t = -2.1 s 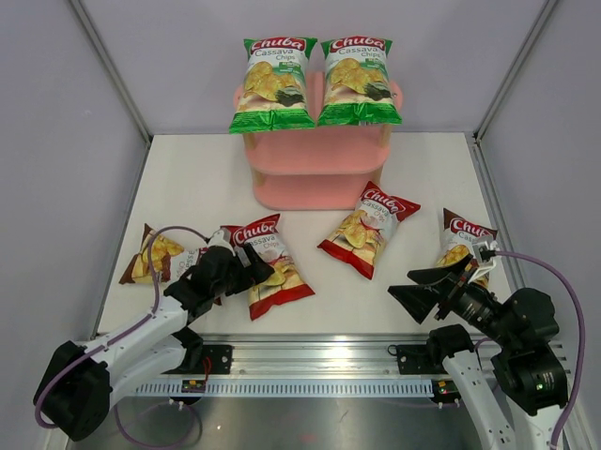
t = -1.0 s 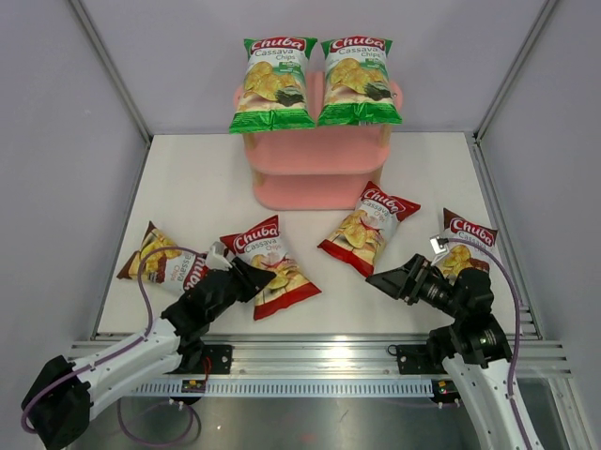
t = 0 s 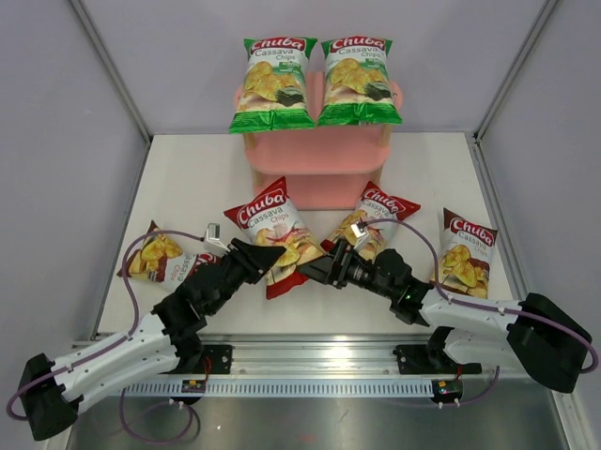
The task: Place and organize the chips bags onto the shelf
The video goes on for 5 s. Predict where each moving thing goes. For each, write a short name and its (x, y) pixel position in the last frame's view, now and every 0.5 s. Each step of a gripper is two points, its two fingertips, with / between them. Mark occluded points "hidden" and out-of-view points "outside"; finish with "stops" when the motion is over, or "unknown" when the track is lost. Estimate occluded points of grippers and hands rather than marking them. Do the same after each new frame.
red chips bag: (277, 236) (277, 236) (292, 234) (310, 211) (312, 186) (308, 167) (295, 149) (284, 136) (277, 132) (277, 135) (279, 137)
robot's left gripper: (279, 251)/(283, 247) (279, 252)/(283, 247) (264, 255)/(277, 246) (232, 262)/(253, 251) (204, 250)/(237, 246) (189, 256)/(223, 256) (185, 258)/(217, 258) (181, 258)/(212, 259) stops
robot's right gripper: (297, 267)/(308, 270) (294, 264)/(301, 265) (301, 255)/(305, 254) (316, 239)/(320, 238) (319, 210)/(323, 210) (311, 185)/(315, 186) (296, 164)/(300, 166) (286, 154)/(289, 157) (279, 152)/(282, 156) (279, 155)/(289, 166) (292, 165)/(306, 180)

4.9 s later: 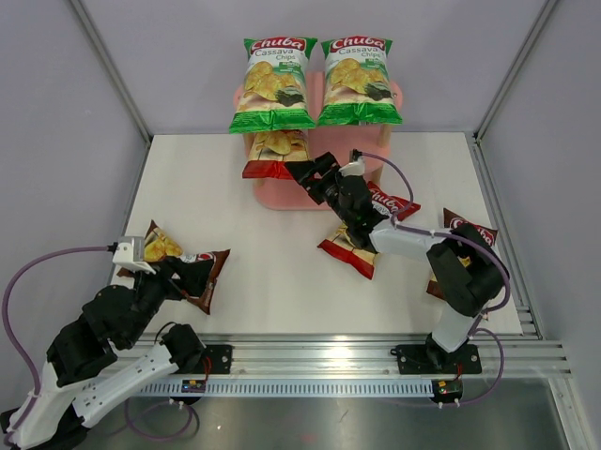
red chips bag: (369, 228) (369, 228) (369, 228) (369, 228) (369, 228) (371, 228) (371, 230) (357, 251) (351, 262) (341, 253) (339, 258)
robot's left gripper: (181, 259)/(211, 259) (214, 260)/(244, 262) (270, 265)/(297, 268) (289, 255)/(315, 258) (305, 244)/(331, 245) (322, 243)/(344, 244) (335, 250)/(338, 251) (328, 268)/(331, 268) (329, 282)/(331, 282) (333, 265)/(335, 265) (343, 269)/(345, 269)
robot's right gripper: (288, 163)/(302, 178) (331, 179)/(350, 190) (412, 248)/(431, 251) (429, 273)/(447, 274) (424, 271)/(440, 269) (419, 267)/(433, 262) (417, 266)/(431, 262) (384, 264)/(399, 272) (373, 272)/(377, 291) (372, 271)/(376, 292) (362, 265)/(366, 288)

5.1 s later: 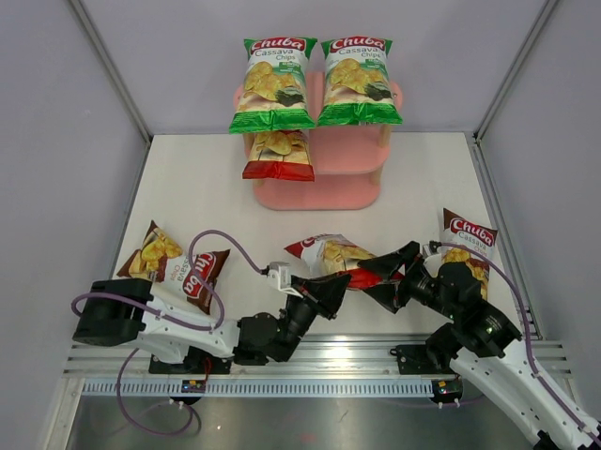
red chips bag: (338, 260) (335, 268) (342, 259) (357, 239) (367, 215) (361, 194) (359, 177) (359, 167) (360, 153) (359, 143) (358, 138)
robot's left gripper: (346, 273)/(348, 273) (366, 297)/(370, 299) (363, 298)/(370, 303) (319, 290)/(344, 298) (268, 284)/(296, 281) (251, 284)/(282, 282) (264, 289)/(295, 291) (268, 288)/(298, 290) (265, 287)/(296, 290) (263, 287)/(293, 290) (259, 286)/(289, 288)
robot's right gripper: (359, 263)/(364, 287) (357, 266)/(361, 288) (361, 265)/(364, 275) (378, 254)/(381, 257) (380, 233)/(385, 236) (369, 212)/(374, 215) (367, 189)/(372, 195) (371, 177)/(376, 184) (366, 161)/(370, 169) (364, 152)/(368, 161) (363, 149)/(367, 159)

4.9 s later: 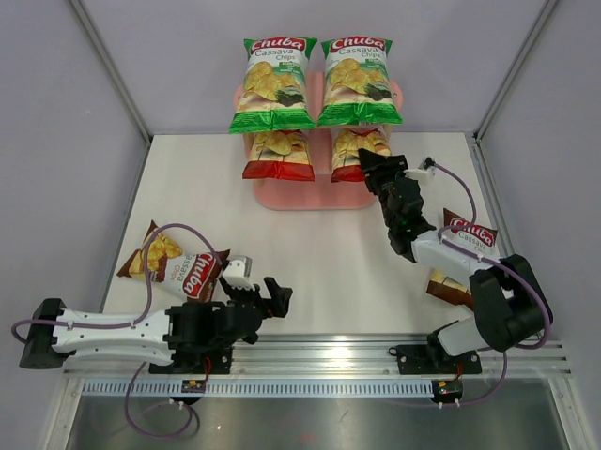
brown chips bag: (175, 266) (175, 266) (175, 266) (175, 266) (175, 266) (175, 266) (175, 266) (175, 266) (175, 266) (176, 266) (188, 262)
robot's left gripper: (260, 286)/(290, 288) (249, 286)/(279, 287) (245, 287)/(274, 289) (241, 289)/(271, 290) (240, 289)/(269, 290) (238, 290)/(268, 291) (233, 288)/(265, 287) (224, 266)/(256, 258) (164, 271)/(187, 244) (145, 290)/(155, 259) (165, 279)/(172, 252)
robot's right gripper: (363, 150)/(367, 159) (355, 143)/(360, 153) (353, 143)/(357, 152) (351, 145)/(358, 162) (357, 155)/(362, 167) (358, 156)/(363, 166) (359, 151)/(370, 172) (389, 190)/(408, 207) (390, 223)/(414, 233) (374, 236)/(397, 244) (371, 238)/(393, 245)

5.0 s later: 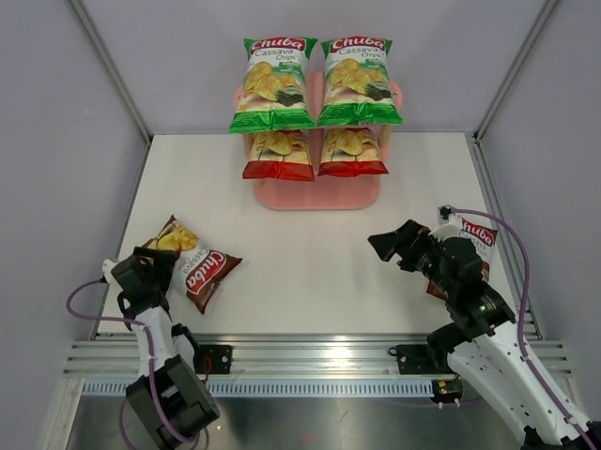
brown chips bag: (188, 262) (192, 261) (201, 261) (209, 256) (216, 252) (219, 253) (232, 260) (262, 260) (292, 238) (299, 214) (298, 198)
robot's left gripper: (164, 280)/(171, 252) (174, 258)/(176, 249) (187, 254)/(188, 246) (199, 251)/(198, 244) (201, 245)/(199, 238) (203, 245)/(201, 238) (211, 254)/(208, 240) (206, 257)/(208, 236) (199, 257)/(208, 237) (199, 259)/(210, 240) (201, 260)/(213, 243)
robot's right gripper: (371, 238)/(393, 245) (372, 237)/(393, 244) (337, 262)/(351, 273) (280, 276)/(293, 279) (247, 272)/(259, 274) (235, 276)/(245, 278) (246, 281)/(248, 280) (277, 288)/(279, 288) (300, 258)/(302, 259) (307, 232)/(309, 233) (305, 219)/(307, 221)

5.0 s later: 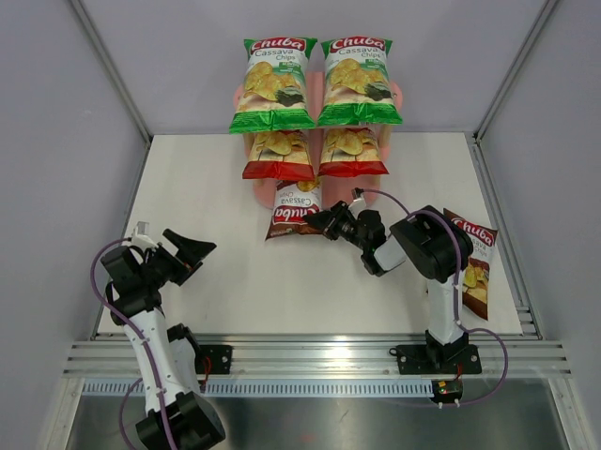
brown chips bag: (298, 197) (293, 182) (287, 171) stops
robot's left gripper: (201, 260)/(213, 244) (203, 260)/(215, 244) (203, 260)/(215, 244) (203, 260)/(216, 244) (204, 260)/(217, 245) (207, 261)/(219, 245) (215, 263)/(230, 250) (255, 272)/(274, 267) (334, 278)/(358, 282) (409, 268)/(435, 272) (429, 282)/(452, 285)
robot's right gripper: (305, 216)/(306, 218) (300, 200)/(302, 203) (294, 187)/(295, 190) (292, 188)/(296, 195) (298, 195)/(304, 207) (313, 202)/(321, 216) (355, 216)/(373, 227) (414, 253)/(435, 263) (443, 282)/(465, 290) (450, 291)/(469, 298) (444, 296)/(461, 300)

